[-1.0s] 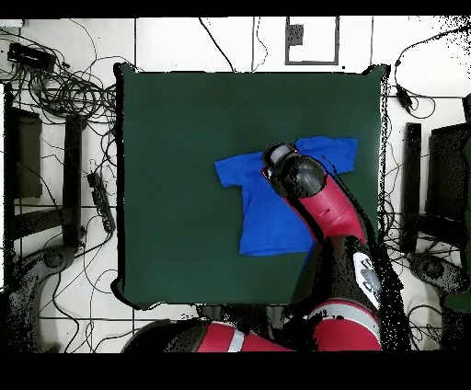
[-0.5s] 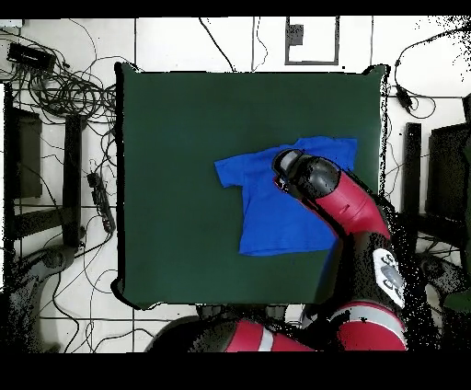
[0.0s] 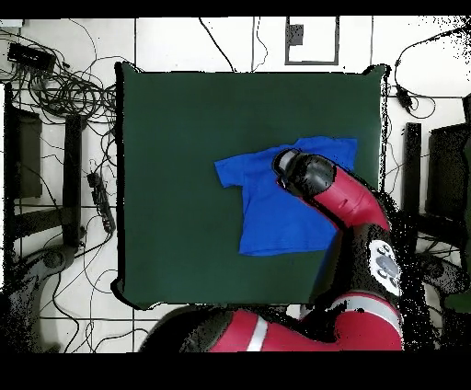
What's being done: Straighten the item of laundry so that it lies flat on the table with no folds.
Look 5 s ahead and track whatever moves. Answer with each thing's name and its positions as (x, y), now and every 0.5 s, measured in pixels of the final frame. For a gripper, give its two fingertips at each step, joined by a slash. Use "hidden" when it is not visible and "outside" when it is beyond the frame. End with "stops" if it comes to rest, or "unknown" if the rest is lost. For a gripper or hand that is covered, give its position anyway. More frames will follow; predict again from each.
blue T-shirt: (288, 191) (288, 191) (280, 184) (280, 184) (280, 184) (280, 182) (280, 182) (280, 182) (280, 184) (279, 184) (275, 179)
gripper: (299, 167)/(290, 178) (266, 141)/(259, 153) (252, 133)/(245, 146) (254, 133)/(247, 145) (254, 133)/(247, 144) (249, 140)/(249, 140) (248, 140)/(248, 140) (248, 145)/(248, 145) (248, 157)/(248, 157) (250, 155)/(250, 155) (240, 139)/(240, 139)

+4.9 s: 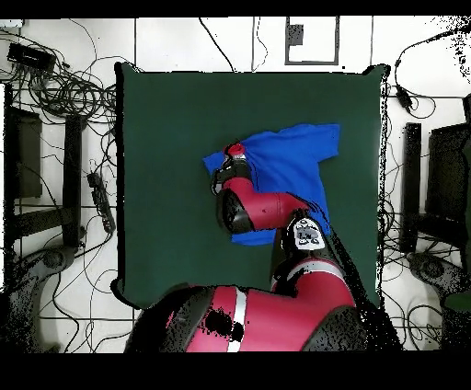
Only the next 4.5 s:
blue T-shirt: (275, 180) (274, 177) (274, 173) (269, 167) (262, 162) stops
gripper: (241, 140)/(241, 140) (243, 139)/(243, 139) (245, 130)/(245, 130) (236, 129)/(236, 129) (220, 133)/(220, 133) (225, 110)/(225, 110) (232, 87)/(232, 87) (230, 86)/(230, 86) (235, 80)/(235, 80) (237, 81)/(237, 81)

